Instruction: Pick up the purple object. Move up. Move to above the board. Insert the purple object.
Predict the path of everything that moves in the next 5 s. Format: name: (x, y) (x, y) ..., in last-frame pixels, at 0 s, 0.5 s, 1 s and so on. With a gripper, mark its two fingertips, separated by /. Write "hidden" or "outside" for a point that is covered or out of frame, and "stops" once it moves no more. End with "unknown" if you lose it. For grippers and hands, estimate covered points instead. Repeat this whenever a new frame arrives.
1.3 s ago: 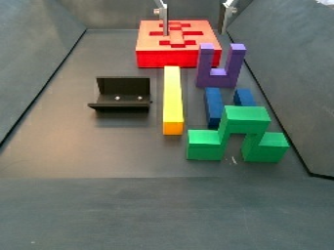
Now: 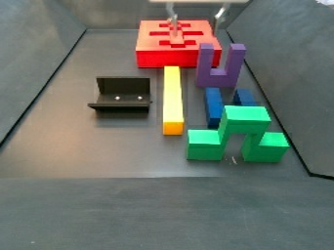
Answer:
purple U-shaped block: (220, 67) (220, 67) (220, 67) (220, 67) (218, 66) (218, 66) (218, 66) (219, 65) (222, 49) (230, 12) hidden
gripper: (175, 34)/(211, 35) (182, 38)/(218, 39) (183, 42)/(219, 43) (183, 55)/(218, 55) (183, 56)/(218, 56) (193, 56)/(209, 56) (193, 56)/(209, 56) (193, 54)/(209, 54) (197, 35)/(214, 35) outside outside

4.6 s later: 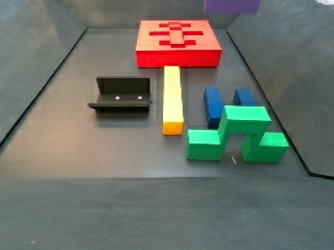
purple U-shaped block: (232, 3) hidden hidden hidden (184, 3) (177, 5) (177, 9) (176, 11) (175, 12) (175, 14) (176, 16)

